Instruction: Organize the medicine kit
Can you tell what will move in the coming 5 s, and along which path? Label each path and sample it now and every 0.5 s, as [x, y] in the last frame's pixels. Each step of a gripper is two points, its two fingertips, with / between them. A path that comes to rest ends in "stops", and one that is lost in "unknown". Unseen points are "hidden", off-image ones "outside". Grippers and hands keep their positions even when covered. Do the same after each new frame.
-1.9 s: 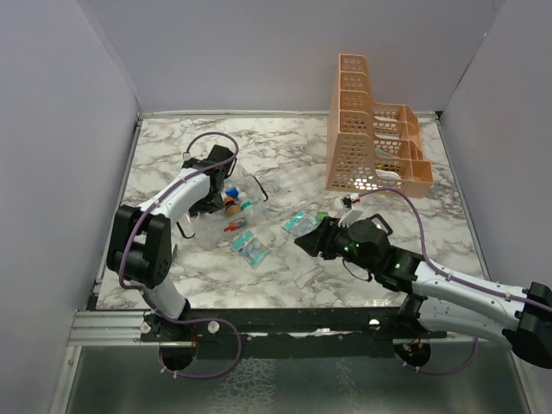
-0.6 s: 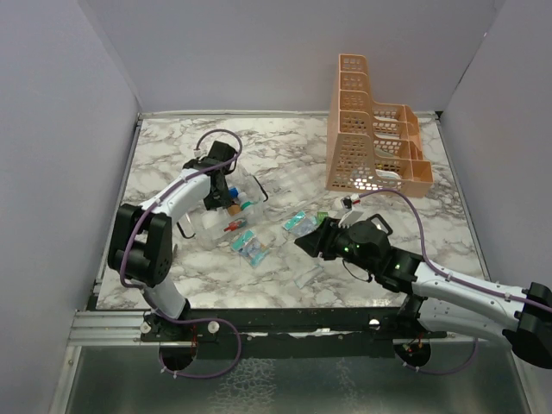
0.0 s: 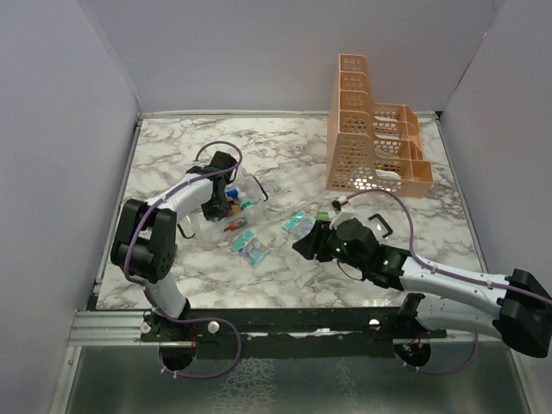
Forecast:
clear packet with teal header: [250, 248] [250, 248] [252, 248] [253, 248] [256, 242] [265, 216] [263, 201] [254, 197] [247, 188] [216, 193] [210, 208]
robot's left gripper: [214, 219]/[218, 218] [205, 199]/[213, 197] [190, 191]/[207, 188] [200, 191]/[219, 189] [207, 194]/[227, 192] [234, 195]/[251, 196] [250, 206]/[260, 204] [258, 204]/[258, 204] [245, 195]/[246, 195] [217, 199]/[218, 198] [216, 215]/[217, 215]
robot's right gripper: [294, 244]/[304, 244] [297, 233]/[310, 230] [266, 251]/[277, 247] [259, 249]/[262, 248] [272, 249]/[273, 248] [285, 228]/[286, 227] [277, 206]/[278, 206] [271, 210]/[272, 210] [279, 217]/[285, 219] [281, 219]/[288, 220] [283, 219]/[289, 220]

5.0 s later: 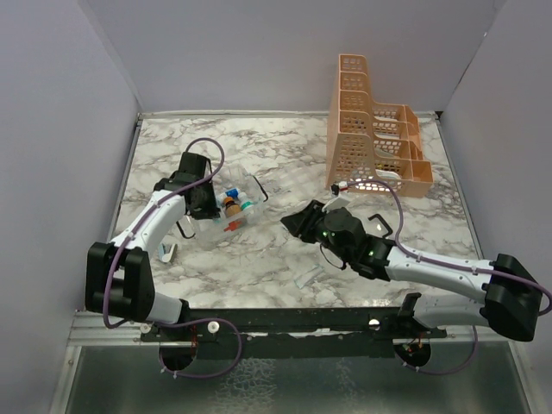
clear packet with teal header: [210, 208] [206, 214] [202, 220] [200, 222] hidden hidden hidden hidden hidden hidden hidden
clear packet with teal header: hidden [301, 225] [301, 225] [301, 225] [301, 225] [301, 225] [297, 232] [290, 242] [285, 251] [284, 252] [280, 247]
robot's left gripper: [216, 215]/[217, 215] [209, 220]/[217, 219] [196, 219]/[209, 216] [189, 215]/[203, 212] [200, 197]/[214, 195] [205, 207]/[222, 208] [204, 207]/[221, 208] [205, 208]/[222, 209] stops
robot's right gripper: [283, 219]/[289, 220] [288, 219]/[294, 221] [292, 221]/[298, 223] [291, 222]/[297, 224] [299, 222]/[310, 223] [304, 226]/[319, 226] [290, 231]/[304, 228] [275, 252]/[288, 252] [276, 241]/[290, 241] [290, 253]/[302, 251] [288, 250]/[291, 249]

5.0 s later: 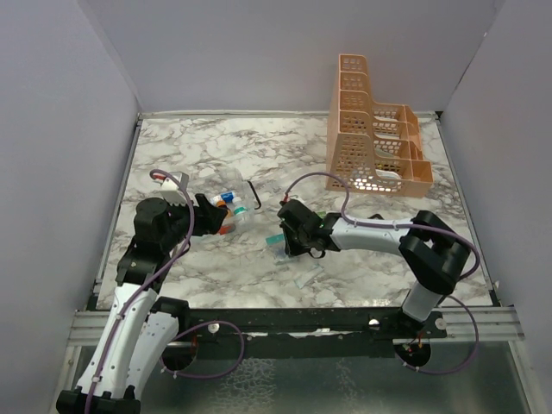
clear packet with teal header: [280, 247] [280, 225] [273, 223] [272, 223] [267, 223] [248, 198] hidden [195, 197] [195, 203] [198, 209] [198, 212]
robot's left gripper: [208, 209]/[226, 210] [229, 211]/[243, 213] [258, 225]/[271, 226] [266, 225]/[268, 225] [261, 225]/[263, 225] [242, 200]/[246, 200] [204, 183]/[209, 183] [197, 190]/[201, 189] [201, 205]/[204, 204] [203, 209]/[206, 208] [198, 213]/[202, 212]
robot's right gripper: [288, 250]/[291, 249] [286, 231]/[288, 231] [277, 228]/[279, 227] [275, 229]/[277, 228] [273, 231]/[283, 227] [286, 227]/[297, 225] [294, 234]/[305, 233] [296, 236]/[305, 235] [293, 238]/[302, 237] stops

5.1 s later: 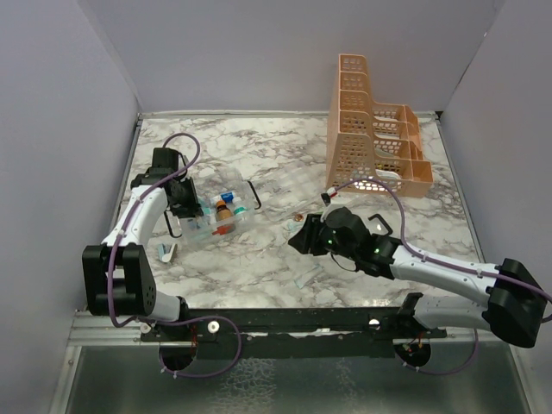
robot's left gripper: [198, 214]/[201, 213] [200, 214]/[204, 213] [193, 216]/[201, 213] [185, 215]/[193, 212] [201, 197]/[210, 196] [209, 203]/[229, 208] [206, 208]/[231, 214] [203, 208]/[229, 214] stops
robot's right gripper: [290, 241]/[299, 240] [288, 240]/[298, 240] [286, 239]/[295, 238] [286, 239]/[295, 238] [297, 235]/[307, 234] [330, 226]/[347, 226] [329, 236]/[345, 237] [314, 232]/[331, 232] [317, 233]/[334, 234] [317, 225]/[332, 226] [319, 222]/[330, 222]

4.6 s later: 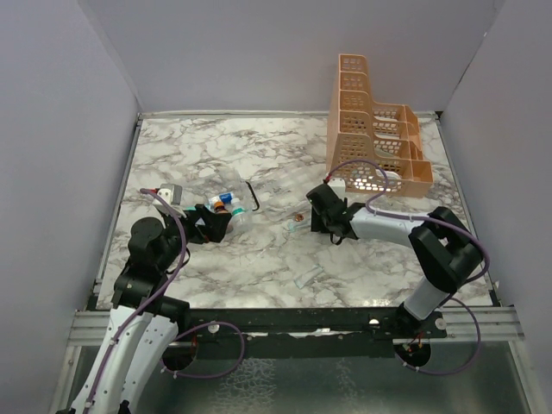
robot's right gripper: [317, 223]/[333, 224] [319, 222]/[329, 222] [319, 218]/[329, 218] [299, 191]/[309, 193] [285, 197]/[293, 203] [287, 199]/[293, 208] [284, 194]/[292, 209] [285, 186]/[299, 194] [282, 191]/[293, 191] [289, 199]/[293, 199] [283, 208]/[290, 207]

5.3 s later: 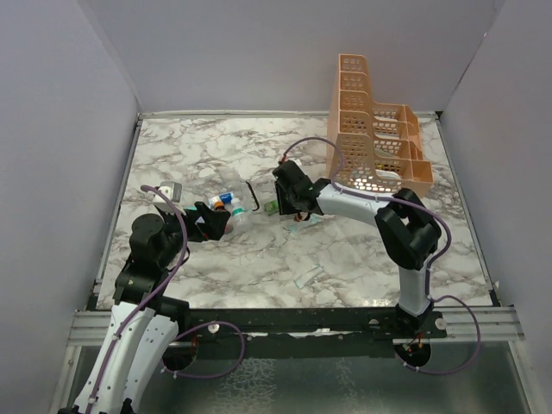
narrow translucent sachet: [309, 276] [309, 276] [309, 276] [309, 276] [294, 267] stops
robot's right gripper: [281, 209]/[289, 207] [301, 219]/[311, 218] [308, 271]/[323, 273] [309, 274]/[323, 277] [292, 262]/[297, 262] [287, 262]/[302, 259] [286, 265]/[296, 263] [290, 265]/[293, 265] [293, 257]/[294, 257] [297, 234]/[299, 234] [293, 215]/[304, 213]

